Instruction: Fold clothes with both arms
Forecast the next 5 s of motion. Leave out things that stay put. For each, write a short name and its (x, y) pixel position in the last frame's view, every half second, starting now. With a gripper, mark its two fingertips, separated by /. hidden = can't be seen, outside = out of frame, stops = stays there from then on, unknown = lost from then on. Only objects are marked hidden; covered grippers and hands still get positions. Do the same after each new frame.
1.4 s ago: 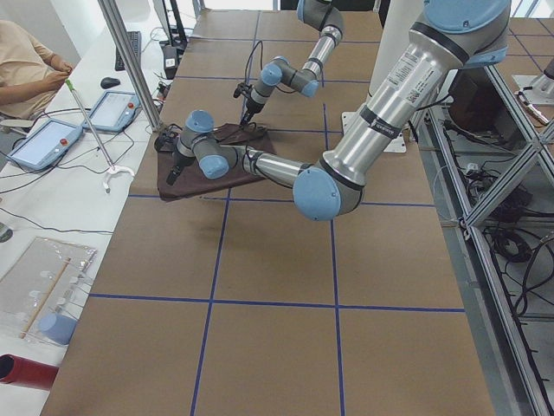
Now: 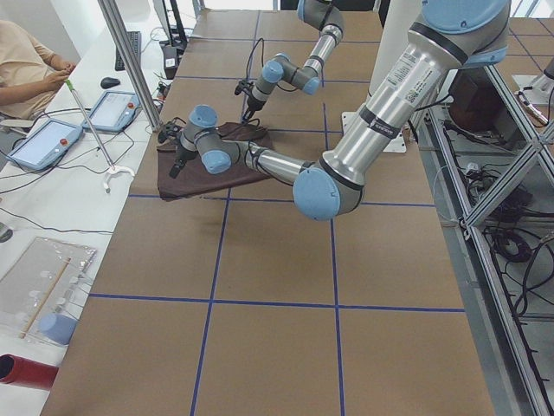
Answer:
dark brown shirt: (214, 161) (232, 150) (251, 138) (265, 129) stops
robot's left gripper: (177, 175)/(188, 159) (195, 165)/(205, 148) (201, 163)/(210, 146) (202, 164)/(211, 147) (202, 165)/(211, 148) (202, 166)/(211, 149) (203, 167)/(212, 150) stops
robot's right gripper: (247, 123)/(247, 123) (276, 116)/(276, 116) (293, 106)/(294, 106) (296, 105)/(296, 103) (304, 110)/(302, 100) (314, 115)/(308, 104) (314, 115)/(309, 107) (314, 115)/(310, 109) (317, 117)/(312, 110) (316, 116)/(313, 111) (312, 112)/(312, 112)

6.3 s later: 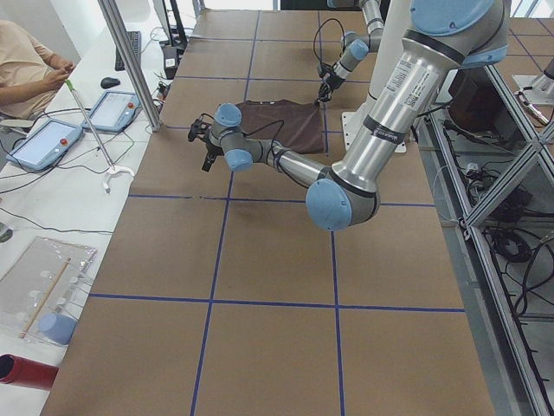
robot's left gripper: (206, 170)/(214, 152) (208, 168)/(216, 150) (236, 155)/(241, 136) (290, 149)/(289, 129) (318, 151)/(314, 138) (324, 150)/(320, 140) (324, 151)/(320, 141) (324, 151)/(320, 141) (323, 152)/(319, 142) (323, 151)/(319, 142) (321, 146)/(321, 146)
robot's right gripper: (315, 105)/(315, 105) (317, 105)/(316, 99) (314, 97)/(313, 92) (303, 92)/(306, 89) (299, 92)/(302, 89) stops

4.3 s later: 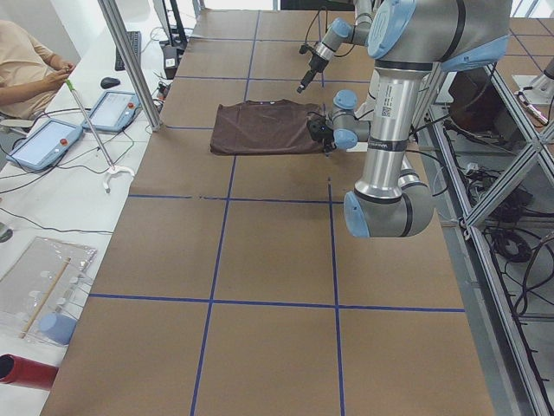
robot's right gripper: (298, 92)/(302, 89) (298, 93)/(302, 90) (297, 98)/(303, 93) (302, 106)/(308, 98) (305, 110)/(310, 102) (305, 113)/(310, 105) stops

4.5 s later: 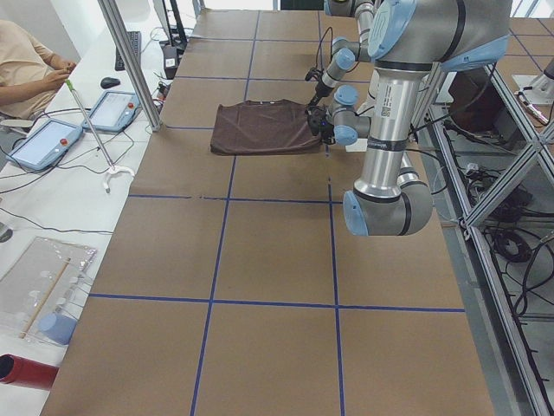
robot's left gripper: (321, 142)/(321, 141) (321, 141)/(321, 141) (322, 139)/(322, 139) (331, 117)/(330, 117) (330, 110)/(330, 109) (293, 116)/(293, 115) (268, 128)/(268, 128) (258, 141)/(258, 141) (255, 147)/(255, 146) (248, 151)/(250, 136) (246, 151)/(249, 135)
robot's right gripper: (307, 113)/(311, 107) (307, 112)/(309, 109) (308, 110)/(308, 110) (311, 99)/(312, 99) (317, 89)/(317, 89) (291, 91)/(292, 91) (261, 105)/(262, 104) (250, 112)/(251, 111) (250, 114)/(252, 112) (255, 118)/(260, 109) (269, 128)/(270, 116)

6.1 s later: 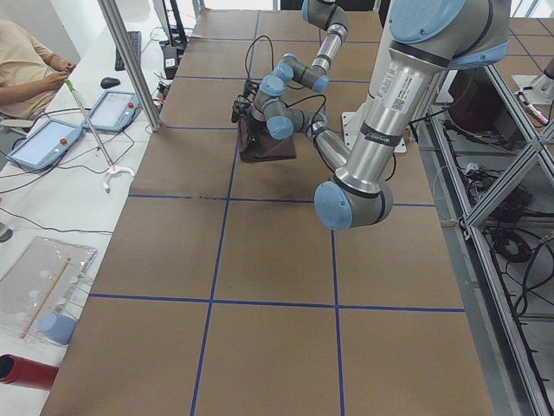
robot's left gripper: (247, 150)/(249, 134) (249, 150)/(250, 132) (257, 152)/(257, 136) (264, 156)/(263, 140) (248, 161)/(248, 147) (221, 175)/(222, 161) (213, 169)/(216, 155) (217, 159)/(220, 144) (220, 167)/(227, 152) (218, 202)/(230, 184) (223, 234)/(233, 211)
robot's right gripper: (245, 123)/(247, 109) (218, 109)/(223, 96) (218, 97)/(223, 86) (223, 93)/(227, 83) (223, 93)/(227, 83) (224, 93)/(228, 83) (225, 94)/(229, 84) (227, 90)/(230, 79) (241, 60)/(241, 49) (264, 30)/(262, 21) (281, 13)/(281, 5)

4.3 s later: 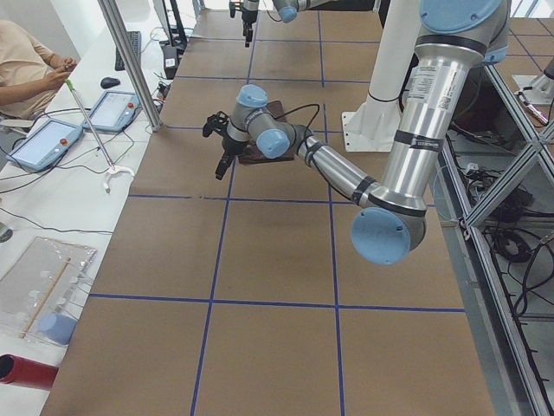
robot's left gripper: (217, 189)/(229, 172) (220, 223)/(231, 203) (234, 258)/(244, 232) (252, 299)/(261, 268) (263, 301)/(269, 269) (262, 294)/(268, 263) stops
robot's right gripper: (254, 39)/(251, 29) (277, 19)/(276, 10) (286, 10)/(285, 3) stops

